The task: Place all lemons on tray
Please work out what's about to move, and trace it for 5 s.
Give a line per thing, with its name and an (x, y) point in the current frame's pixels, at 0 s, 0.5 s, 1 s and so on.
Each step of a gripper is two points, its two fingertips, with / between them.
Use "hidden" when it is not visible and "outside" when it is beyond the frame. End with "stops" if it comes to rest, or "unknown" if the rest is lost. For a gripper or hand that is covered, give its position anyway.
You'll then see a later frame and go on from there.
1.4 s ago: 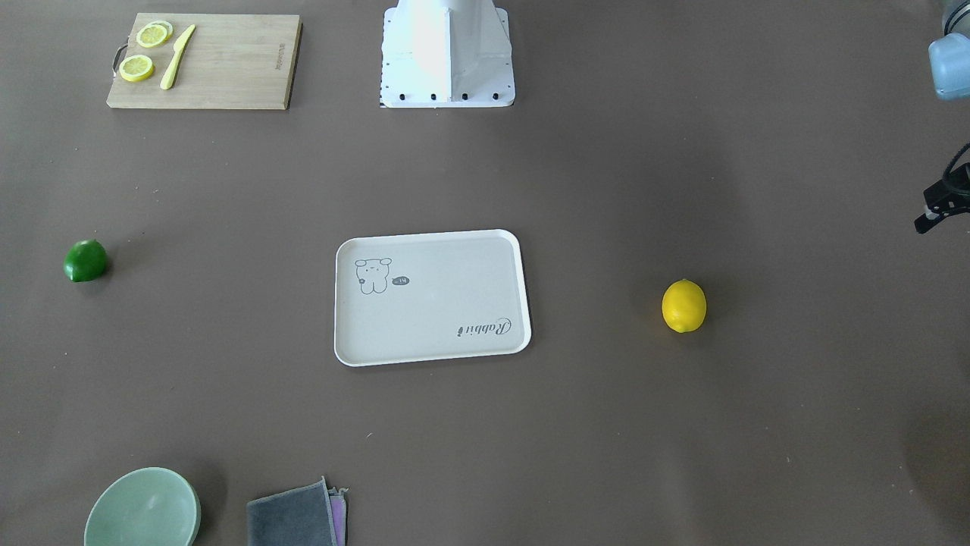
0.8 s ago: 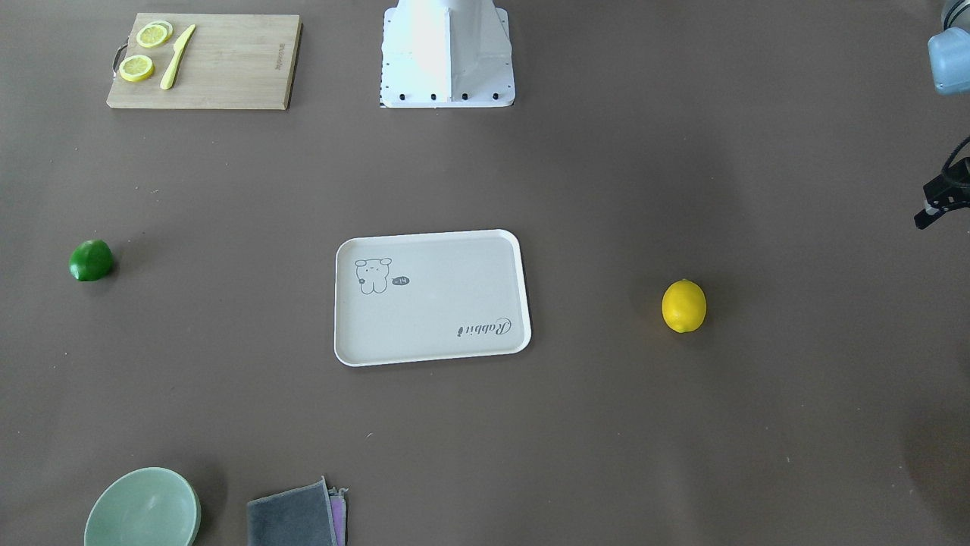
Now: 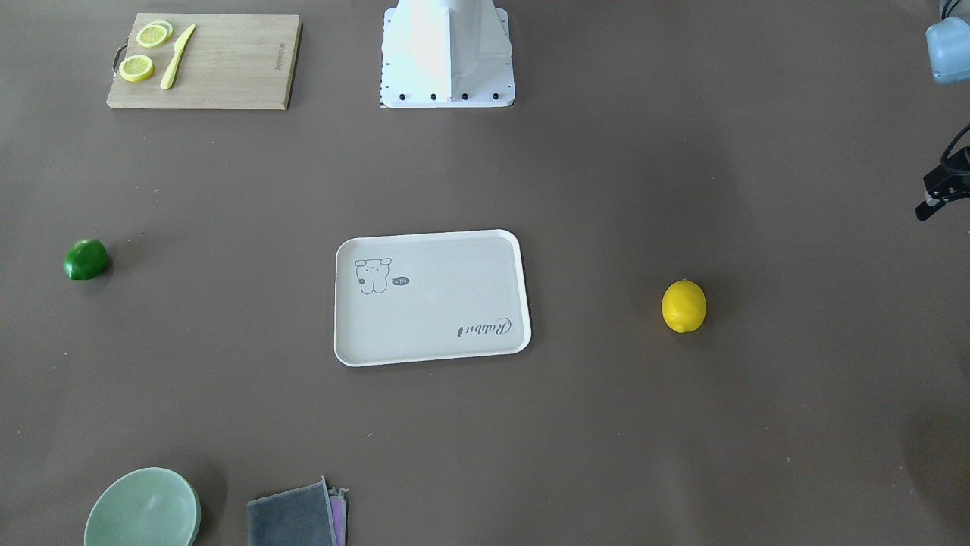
yellow lemon: (684, 306) (684, 306) (684, 306) (684, 306) (684, 306) (684, 306) (684, 306) (668, 302) (629, 295) (575, 287) (522, 278)
robot's left gripper: outside/(924, 217) outside/(921, 216) outside/(912, 217) (860, 257)/(798, 241) (756, 276)/(698, 260) (724, 298)/(669, 283) (719, 312)/(668, 297) (701, 312)/(663, 302) (643, 289)/(605, 281) (577, 278)/(538, 271) (537, 279)/(499, 273)
robot's right gripper: outside outside outside outside (7, 257)/outside (72, 261)/(22, 270) (98, 263)/(48, 271) (103, 265)/(53, 272) (101, 266)/(52, 270) (105, 260)/(61, 262) (111, 259)/(82, 261)

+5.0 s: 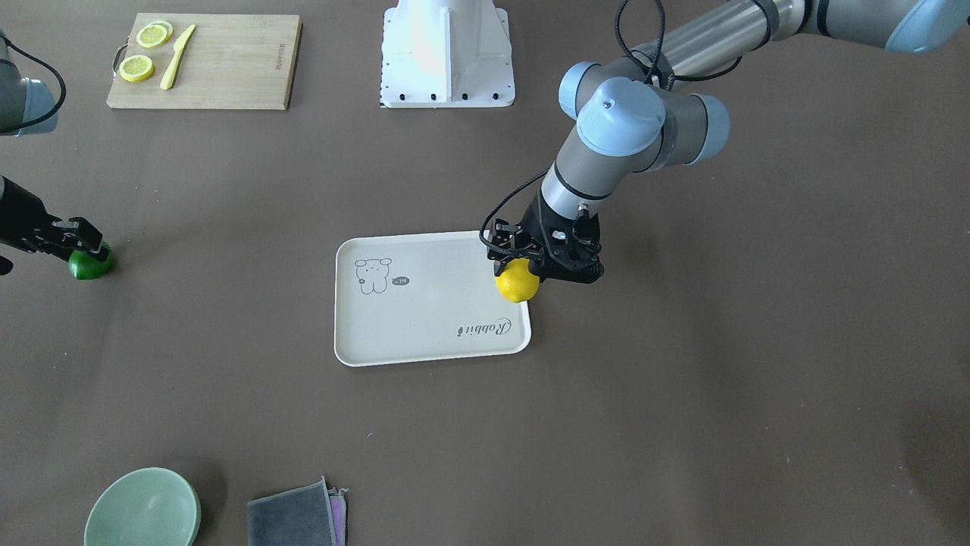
yellow lemon: (518, 278) (509, 283) (500, 288) stops
green lime: (91, 259) (184, 265) (278, 271) (340, 281) (368, 294) (385, 301) stops
robot's left gripper: (535, 279)/(496, 272) (518, 281)/(481, 275) (519, 286)/(481, 281) (534, 292)/(480, 285) (553, 295)/(498, 288) (629, 287)/(574, 277) (761, 278)/(703, 261) (915, 258)/(854, 237) (965, 244)/(904, 228) outside/(964, 226) outside
robot's right gripper: (112, 259)/(84, 261) (173, 279)/(142, 282) (321, 269)/(288, 270) (390, 273)/(358, 273) (401, 285)/(360, 283) (301, 287)/(245, 284) (85, 289)/(21, 294) outside outside outside outside

